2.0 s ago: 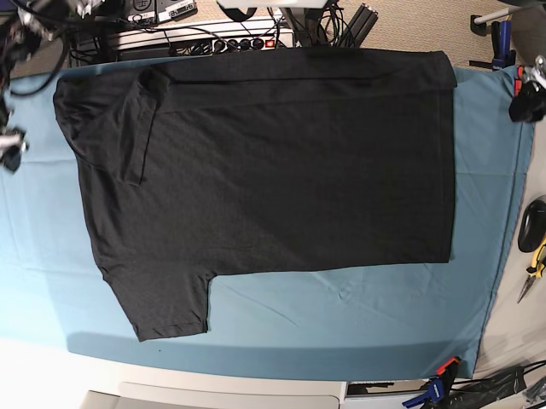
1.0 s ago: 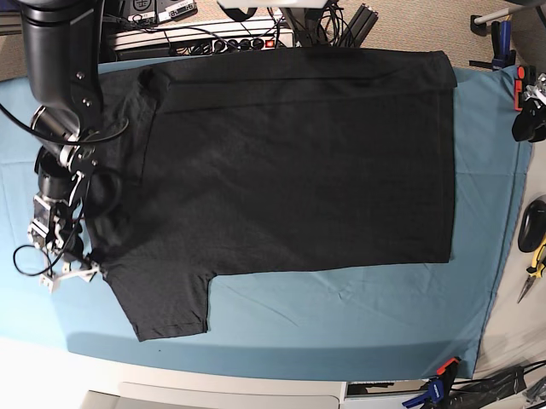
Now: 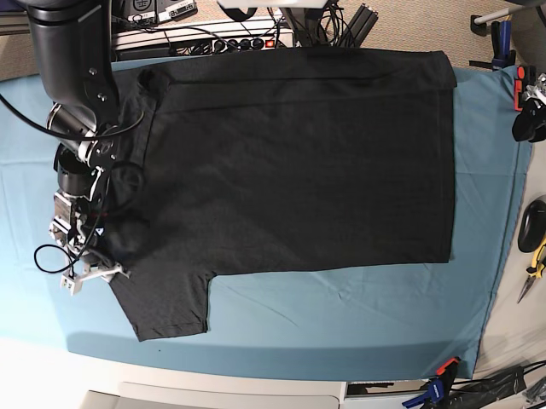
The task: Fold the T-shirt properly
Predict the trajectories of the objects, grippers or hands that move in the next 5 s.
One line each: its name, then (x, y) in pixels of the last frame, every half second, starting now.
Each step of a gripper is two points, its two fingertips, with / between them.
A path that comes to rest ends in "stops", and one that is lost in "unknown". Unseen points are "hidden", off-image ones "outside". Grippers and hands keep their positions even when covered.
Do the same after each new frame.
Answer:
robot's left gripper: (534, 142)/(522, 141) (504, 197)/(489, 194) (501, 251)/(491, 257) (444, 252)/(436, 261) (441, 256)/(440, 256) stops
robot's right gripper: (122, 268)/(108, 258) (115, 259)/(114, 258) stops

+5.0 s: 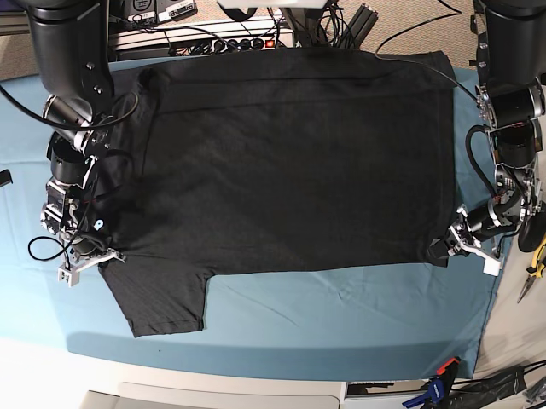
black T-shirt: (255, 172) (254, 171) (253, 170) (252, 166) (252, 161) (251, 156) (252, 151) (254, 145) (253, 135) (251, 125) (250, 124)
robot's left gripper: (438, 256)/(437, 257) (434, 257)/(434, 258) (437, 252)/(436, 253) (437, 233)/(436, 234) (450, 222)/(450, 223) (462, 217)/(462, 217) (463, 218)/(462, 218) (493, 220)/(493, 221) (486, 189)/(486, 189) (479, 170)/(478, 170) (476, 150)/(476, 150)
robot's right gripper: (112, 257)/(111, 256) (109, 274)/(107, 273) (107, 259)/(105, 258) (110, 274)/(109, 273) (126, 243)/(125, 243) (106, 240)/(104, 239) (99, 211)/(98, 210) (81, 210)/(80, 210) (68, 203)/(67, 203) (77, 168)/(76, 168) (79, 158)/(78, 158)

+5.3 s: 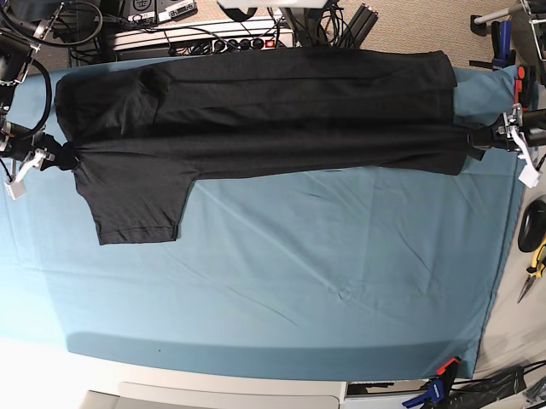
black T-shirt: (249, 124) (249, 124) (248, 124) (248, 124) (248, 124) (248, 124) (248, 124) (249, 124) (251, 122) (255, 119) (258, 117)
robot's left gripper: (476, 147)/(475, 147) (475, 145)/(475, 145) (479, 148)/(472, 147) (477, 162)/(470, 160) (473, 173)/(465, 169) stops
robot's right gripper: (79, 158)/(78, 158) (79, 158)/(78, 158) (82, 159)/(75, 156) (69, 200)/(61, 195) (116, 219)/(107, 213) (102, 220)/(91, 214) (112, 225)/(101, 221) (116, 224)/(115, 224) (122, 219)/(121, 219) (137, 177)/(136, 177) (147, 128)/(145, 129)

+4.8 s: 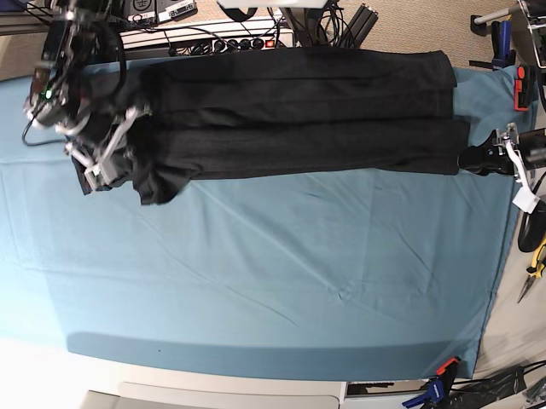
robot's left gripper: (473, 173)/(465, 170) (473, 173)/(465, 170) (473, 178)/(465, 174) (476, 161)/(468, 157) (490, 112)/(479, 108) (480, 97)/(468, 92) (465, 82)/(459, 75) (422, 59)/(421, 58) (430, 65)/(430, 64) (414, 59)/(413, 58) (426, 74)/(425, 73)
robot's right gripper: (142, 146)/(141, 146) (153, 103)/(152, 104) (166, 101)/(148, 113) (178, 153)/(157, 160) (163, 159)/(142, 164) stops

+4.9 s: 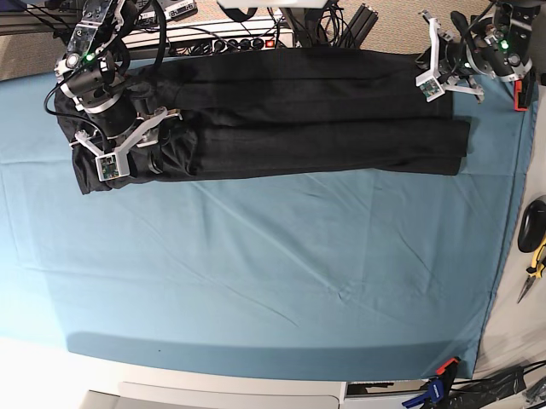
robot's left gripper: (423, 71)/(423, 71) (431, 104)/(430, 103) (421, 100)/(420, 99) (421, 81)/(421, 81) (427, 69)/(427, 69) (431, 69)/(431, 68) (432, 74)/(432, 74) (430, 76)/(430, 76) (423, 101)/(422, 100) (442, 144)/(442, 143) (530, 209)/(514, 206)

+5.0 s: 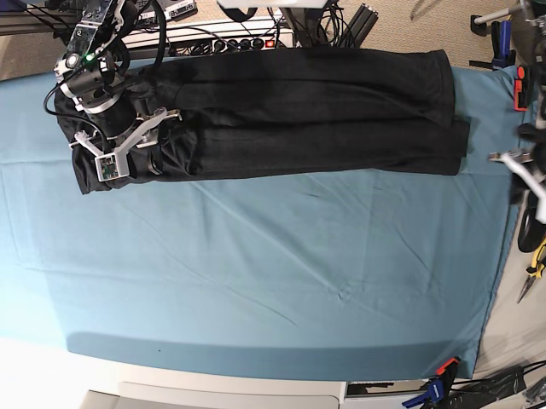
black T-shirt: (259, 116) (259, 116) (259, 116) (259, 116) (259, 116) (258, 116) (258, 116) (258, 116) (258, 117) (241, 117) (224, 117)
robot's left gripper: (530, 209)/(514, 206) (499, 137)/(488, 136) (493, 128)/(483, 128) (484, 115)/(474, 117) (463, 114)/(454, 116) (438, 132)/(428, 133) (441, 131)/(440, 131) (444, 131)/(443, 130) (438, 138)/(436, 137) (413, 142)/(412, 140) (322, 128)/(321, 126)
robot's right gripper: (163, 160)/(141, 166) (163, 161)/(141, 166) (163, 161)/(141, 166) (163, 161)/(141, 166) (163, 161)/(141, 166) (163, 161)/(141, 166) (152, 160)/(131, 165) (119, 163)/(97, 166) (87, 174)/(66, 172) stops

